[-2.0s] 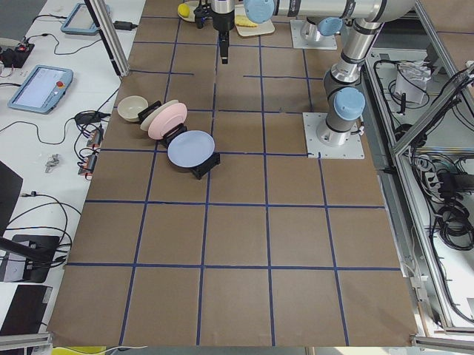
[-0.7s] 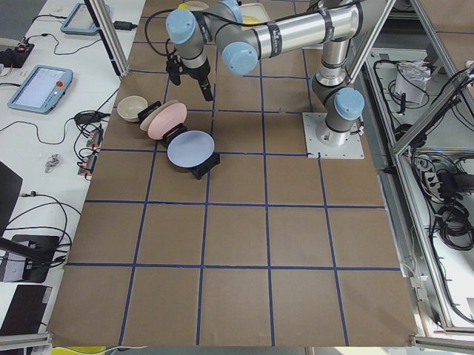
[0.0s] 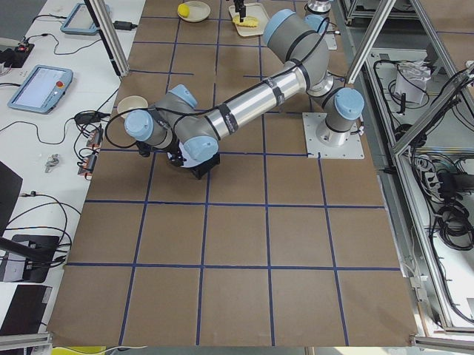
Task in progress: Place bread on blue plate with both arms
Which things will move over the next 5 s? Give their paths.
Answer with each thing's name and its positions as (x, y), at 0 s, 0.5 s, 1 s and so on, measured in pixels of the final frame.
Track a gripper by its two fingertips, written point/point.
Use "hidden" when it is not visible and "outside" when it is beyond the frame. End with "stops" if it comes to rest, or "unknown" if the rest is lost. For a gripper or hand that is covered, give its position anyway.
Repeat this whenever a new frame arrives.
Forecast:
blue plate: (191, 149) (191, 149) (191, 149) (191, 149) hidden hidden (226, 72) (212, 63) (212, 66) stops
yellow bread: (246, 21) (246, 17) (246, 13) (247, 10) hidden hidden hidden hidden hidden hidden hidden
right gripper: (176, 164)/(181, 160) (175, 162)/(179, 158) (174, 160)/(177, 157) (173, 156)/(176, 153) (177, 143)/(180, 141) (200, 115)/(203, 111) (224, 86)/(225, 82) (213, 78)/(214, 74) (211, 79)/(212, 75) (210, 82)/(210, 78) (209, 86)/(209, 81)

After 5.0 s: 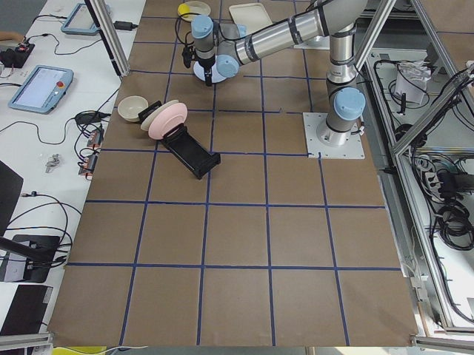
right gripper: (209, 86)/(209, 81) (217, 81)/(217, 76) (225, 76)/(225, 71) (228, 72)/(228, 67) (225, 71)/(225, 66) (223, 68)/(223, 63) (221, 65)/(221, 60) stops

